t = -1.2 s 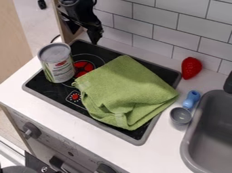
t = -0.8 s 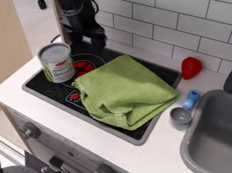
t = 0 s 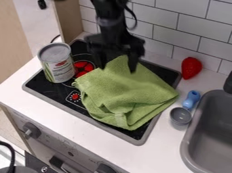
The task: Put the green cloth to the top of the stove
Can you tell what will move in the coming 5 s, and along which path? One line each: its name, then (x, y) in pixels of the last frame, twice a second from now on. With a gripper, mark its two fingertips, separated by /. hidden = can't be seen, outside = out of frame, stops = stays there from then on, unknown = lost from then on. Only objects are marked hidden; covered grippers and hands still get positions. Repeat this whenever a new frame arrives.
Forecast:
green cloth: (125, 92) (125, 93) (125, 93) (128, 83) (123, 66) (120, 60) (116, 57) (111, 59) stops
black robot gripper: (102, 69)/(133, 73) (114, 91)/(129, 94) (119, 102)/(125, 103) (122, 90)/(128, 91) (117, 71)/(123, 72) (114, 65)/(120, 66) (111, 62)/(116, 63) (102, 61)/(107, 62) (101, 56)/(105, 57) (100, 54)/(104, 55) (90, 70)/(94, 71)

